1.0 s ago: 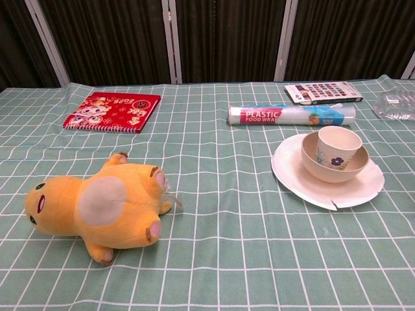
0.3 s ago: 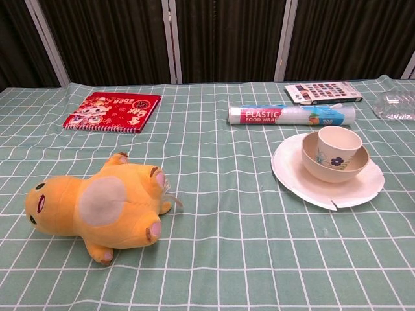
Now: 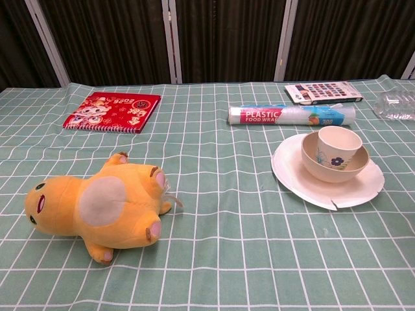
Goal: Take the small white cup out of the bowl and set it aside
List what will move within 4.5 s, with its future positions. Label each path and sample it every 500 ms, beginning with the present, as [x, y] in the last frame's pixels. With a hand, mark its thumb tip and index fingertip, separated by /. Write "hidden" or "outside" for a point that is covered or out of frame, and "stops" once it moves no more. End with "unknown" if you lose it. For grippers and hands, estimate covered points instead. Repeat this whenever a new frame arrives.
small white floral cup: [337, 152] [337, 152] [337, 152] [337, 152] [337, 154] [350, 123] hidden hidden hidden hidden
robot hand: outside [361, 153]/[350, 128] [355, 157]/[347, 139] [351, 158]/[349, 148] [346, 155]/[344, 150] [367, 117]/[365, 110] outside outside outside outside

